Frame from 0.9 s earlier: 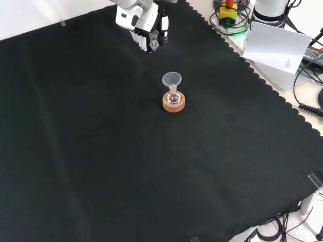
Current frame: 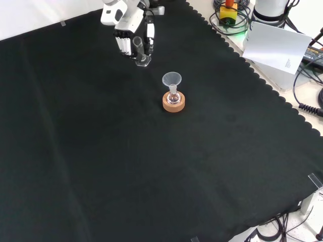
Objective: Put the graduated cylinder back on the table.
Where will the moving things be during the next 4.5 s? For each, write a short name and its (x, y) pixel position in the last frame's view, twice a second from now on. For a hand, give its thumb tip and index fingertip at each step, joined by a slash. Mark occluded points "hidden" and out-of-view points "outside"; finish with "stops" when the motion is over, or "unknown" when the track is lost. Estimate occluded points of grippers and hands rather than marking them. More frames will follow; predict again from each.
clear graduated cylinder: (140, 52) (129, 58) (119, 65) (117, 73) (114, 76) (113, 78) (114, 78) (115, 78) (112, 77) (110, 77)
white five-fingered robot hand: (148, 53)/(134, 57) (136, 61)/(123, 64) (126, 69)/(113, 71) (124, 77)/(111, 79) (121, 80)/(108, 83) (120, 82)/(107, 84) (121, 82)/(107, 85) (122, 82)/(107, 85) (119, 77)/(98, 80) (116, 73)/(89, 74)

